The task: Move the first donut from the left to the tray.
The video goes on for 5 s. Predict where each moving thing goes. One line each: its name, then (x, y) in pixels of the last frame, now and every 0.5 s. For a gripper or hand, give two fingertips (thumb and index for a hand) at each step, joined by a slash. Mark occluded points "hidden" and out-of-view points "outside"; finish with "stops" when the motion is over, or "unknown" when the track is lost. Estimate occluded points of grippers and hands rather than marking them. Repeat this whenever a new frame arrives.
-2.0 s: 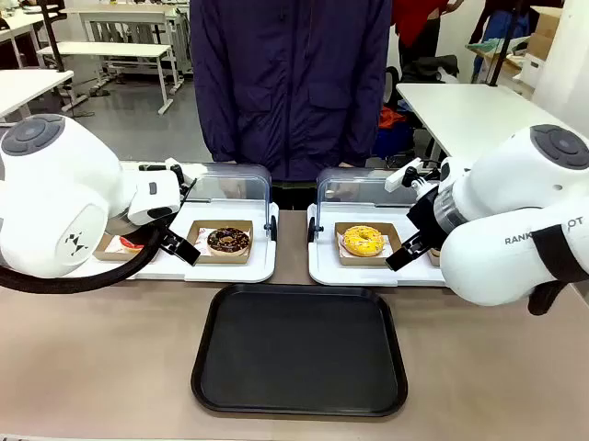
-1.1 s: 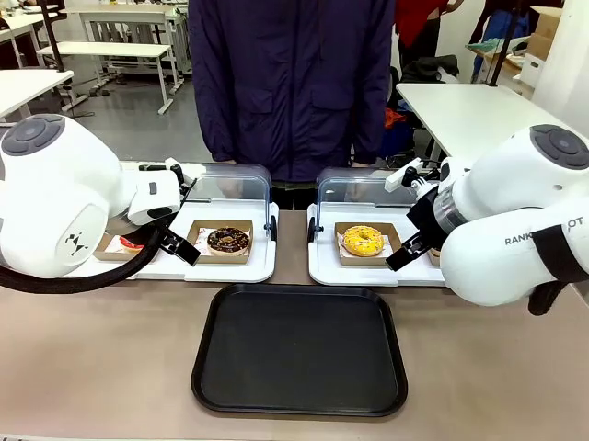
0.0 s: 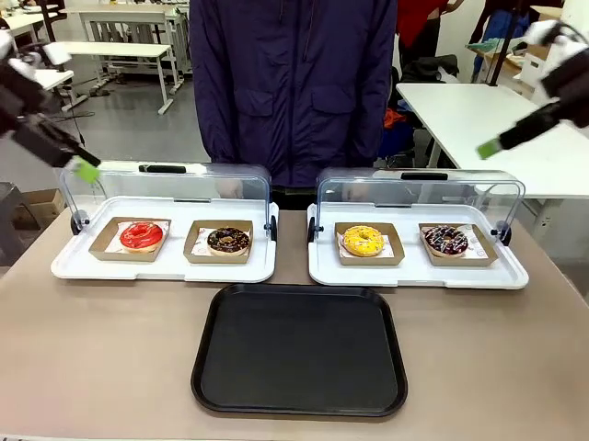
robot's left gripper: (98, 180)/(101, 166) (47, 181)/(63, 158) (45, 184)/(61, 162) outside/(20, 153) outside/(2, 148) outside/(1, 153) stops
robot's right gripper: (511, 141)/(487, 153) (577, 156)/(569, 168) (577, 159)/(569, 171) outside outside outside stops

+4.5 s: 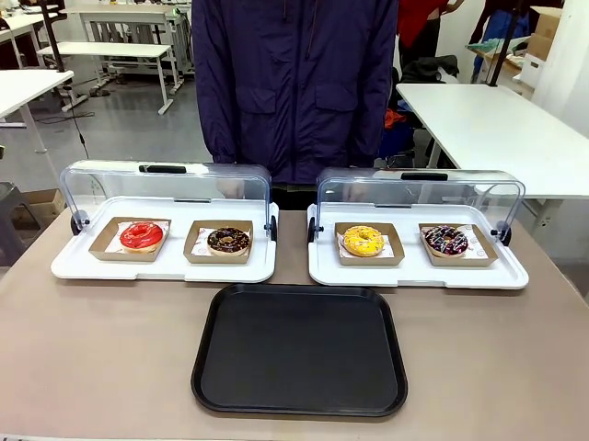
hand on the left: (240, 192)/(235, 199) (240, 192)/(235, 199) (240, 192)/(235, 199) (240, 192)/(235, 199) (192, 169)/(188, 183) (145, 145)/(141, 166) (117, 141)/(111, 166) (121, 144)/(114, 168) stops
hand on the right: (346, 194)/(350, 202) (346, 194)/(350, 202) (346, 194)/(350, 202) (346, 194)/(350, 202) (346, 194)/(350, 202) (346, 195)/(350, 203) (344, 195)/(348, 203) (334, 192)/(337, 200) (329, 190)/(332, 199) (336, 193)/(340, 201) (344, 194)/(347, 203)
robot's left gripper: outside/(2, 153) outside/(2, 153) outside/(2, 153) outside/(2, 153) outside/(2, 153) outside/(2, 153) outside/(2, 153) outside/(2, 153) outside/(2, 153) outside/(12, 162) (43, 236)/(74, 211)

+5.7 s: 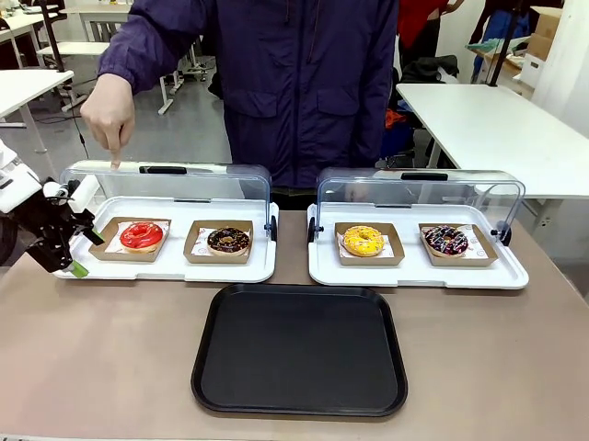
red glazed donut in cardboard box: (132, 239) (132, 239) (132, 239) (132, 239) (131, 239) (130, 239) (132, 239) (138, 224) (152, 205) (206, 216) (245, 262)
hand on the left: (123, 144)/(116, 168) (123, 144)/(116, 168) (123, 144)/(116, 168) (123, 144)/(116, 168) (124, 144)/(116, 168) (125, 144)/(116, 168) (126, 144)/(115, 168) (184, 168)/(175, 183) (241, 191)/(235, 198) stops
robot's left gripper: (83, 274)/(103, 244) (84, 274)/(103, 243) (93, 269)/(111, 240) (94, 270)/(113, 242) (107, 267)/(113, 258) (104, 265)/(110, 256) (104, 260)/(104, 260) (103, 258)/(104, 258) (120, 226)/(121, 225) (173, 231)/(173, 231) (207, 287)/(207, 286)

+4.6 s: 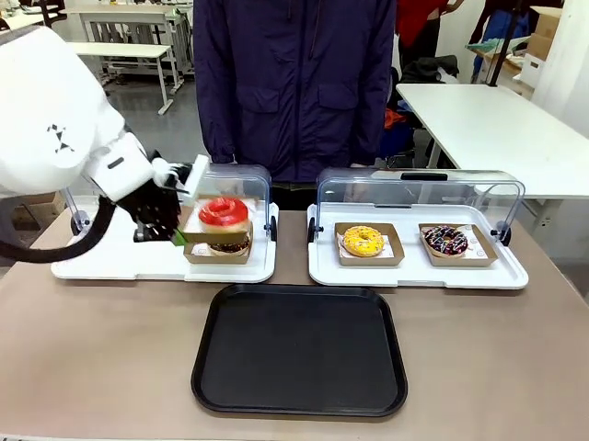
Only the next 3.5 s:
red glazed donut in cardboard box: (217, 220) (252, 273) (288, 311) (299, 322) (303, 326) stops
robot's left gripper: (182, 240)/(182, 239) (212, 295)/(212, 294) (249, 332)/(249, 331) (272, 358)/(273, 357) (271, 368)/(276, 347) (275, 364)/(282, 334) (268, 318)/(279, 272) (248, 291)/(260, 249)

